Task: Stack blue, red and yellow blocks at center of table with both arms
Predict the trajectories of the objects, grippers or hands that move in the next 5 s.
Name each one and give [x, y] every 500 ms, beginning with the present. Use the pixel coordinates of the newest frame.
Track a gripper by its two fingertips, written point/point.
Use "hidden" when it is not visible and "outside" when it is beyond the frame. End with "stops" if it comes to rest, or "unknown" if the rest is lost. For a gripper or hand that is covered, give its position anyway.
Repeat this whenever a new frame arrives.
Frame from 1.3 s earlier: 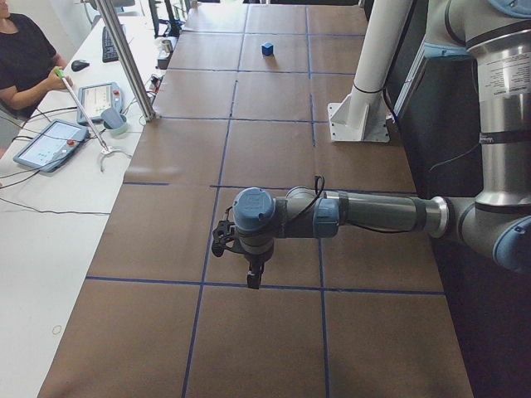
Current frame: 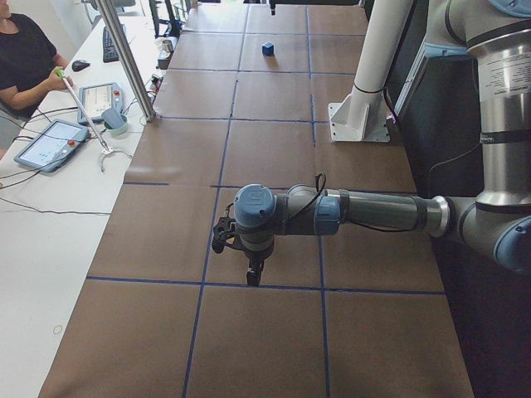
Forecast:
blue block: [267, 49] [267, 49] [267, 49] [267, 49] [267, 49] [267, 49] [267, 49] [264, 51] [253, 58] [253, 78] [257, 100]
robot's left gripper: [257, 280]/[263, 250] [255, 278]/[262, 248] [253, 276]/[260, 247] [253, 275]/[260, 245] [253, 275]/[260, 245] [252, 274]/[260, 244] stops
robot's right gripper: [273, 15]/[271, 9] [265, 28]/[268, 21] [264, 36]/[270, 28] [264, 44]/[271, 37] [266, 47]/[273, 40] [266, 51]/[273, 43] [266, 52]/[272, 44] [265, 51]/[269, 47] [251, 57]/[254, 53] [256, 82]/[258, 77] [256, 107]/[259, 102]

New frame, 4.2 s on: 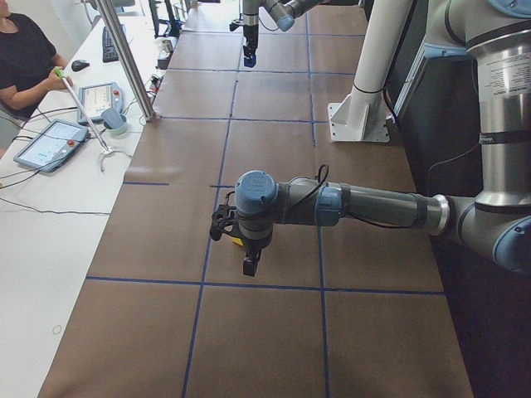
blue block: [250, 61] [255, 87] [256, 104] [255, 113] stops
robot's left gripper: [253, 270]/[260, 241] [253, 270]/[260, 241] [253, 270]/[260, 241] [252, 268]/[260, 239] [252, 267]/[260, 238] [252, 263]/[260, 235] [254, 228]/[260, 203] [265, 209]/[263, 187] [271, 206]/[261, 189] [272, 209]/[259, 193] [272, 210]/[259, 195]
robot's right gripper: [250, 65]/[253, 61] [257, 90]/[260, 85] [255, 113]/[258, 107] [256, 118]/[258, 112] [257, 119]/[259, 112] [256, 116]/[258, 105] [249, 89]/[251, 80] [250, 72]/[252, 65] [251, 72]/[253, 64] [250, 66]/[252, 59] [249, 53]/[252, 46]

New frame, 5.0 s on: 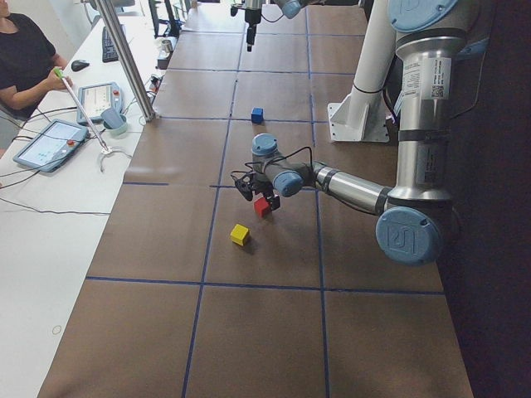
red block: [262, 206] [261, 185] [261, 164] [260, 143] [264, 117] [263, 107] [260, 107] [257, 106] stops
robot's left gripper: [272, 210]/[259, 195] [269, 212]/[257, 198] [262, 199]/[255, 190] [263, 149]/[259, 140] [267, 116]/[266, 108] [262, 113]/[262, 105] [257, 110]/[258, 102] [256, 110]/[257, 103] [255, 111]/[256, 103] [255, 112]/[256, 102] [252, 107]/[254, 95]
robot's right gripper: [249, 53]/[252, 46] [249, 52]/[252, 45] [250, 49]/[253, 43] [251, 36]/[252, 30] [251, 27]/[251, 21] stops

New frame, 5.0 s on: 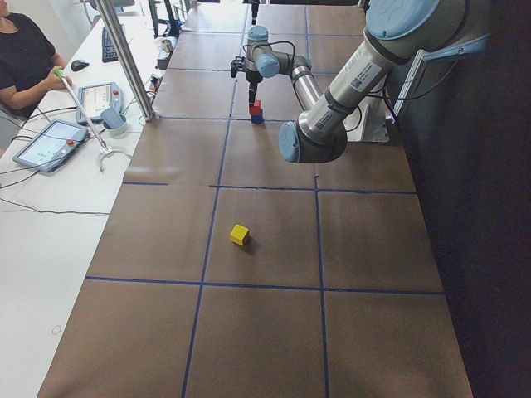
yellow block: [240, 235] [240, 235] [240, 235] [240, 235] [240, 235] [240, 235] [240, 235] [239, 222] [237, 209] [240, 187] [249, 146]
robot's left gripper: [252, 107]/[254, 95] [241, 122]/[246, 107] [230, 175]/[240, 159] [229, 224]/[241, 206] [232, 240]/[242, 220] [232, 242]/[242, 222] [238, 240]/[248, 221] [237, 245]/[248, 226] [237, 236]/[244, 223] [236, 179]/[239, 168] [257, 116]/[258, 106]

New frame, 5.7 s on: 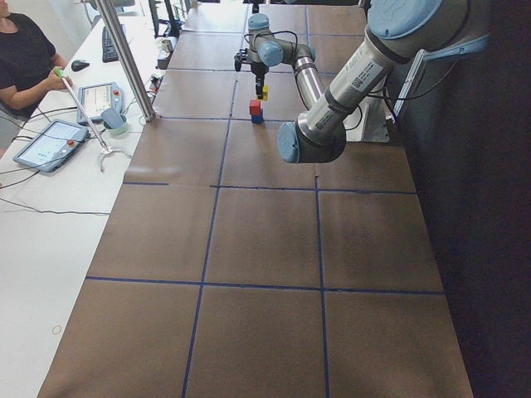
robot's left gripper: [260, 99]/[261, 91] [257, 100]/[258, 93] [255, 102]/[256, 95] [254, 103]/[255, 96] [254, 103]/[255, 96] [253, 102]/[255, 89] [247, 94]/[249, 80] [246, 121]/[251, 105] [237, 174]/[248, 156] [232, 233]/[247, 211] [242, 278]/[255, 251]
robot's right gripper: [254, 31]/[254, 24] [254, 31]/[254, 24] [254, 31]/[254, 24] [254, 31]/[254, 24] [254, 31]/[254, 24] [254, 31]/[254, 24] [253, 30]/[254, 23] [254, 22]/[253, 14] [263, 13]/[261, 6] [271, 7]/[268, 1] [276, 8]/[273, 3]

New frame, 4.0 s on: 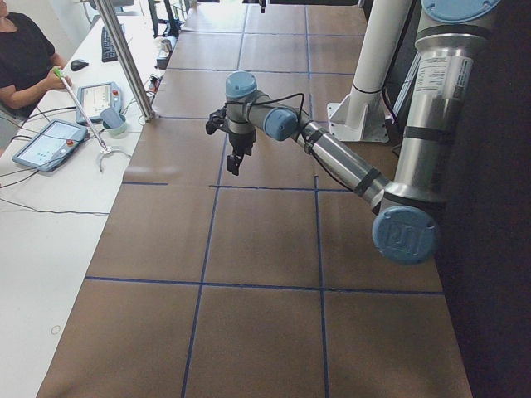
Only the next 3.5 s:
robot's left gripper: [237, 174]/[248, 156] [232, 233]/[247, 211] [242, 278]/[255, 251] [265, 293]/[272, 263] [272, 290]/[273, 259] [268, 293]/[270, 262] [266, 294]/[271, 264] [266, 301]/[272, 271]
robot's right gripper: [263, 13]/[261, 6] [271, 7]/[268, 1] [276, 8]/[273, 3] [273, 8]/[269, 1] [269, 8]/[265, 1] [271, 10]/[268, 4] stops

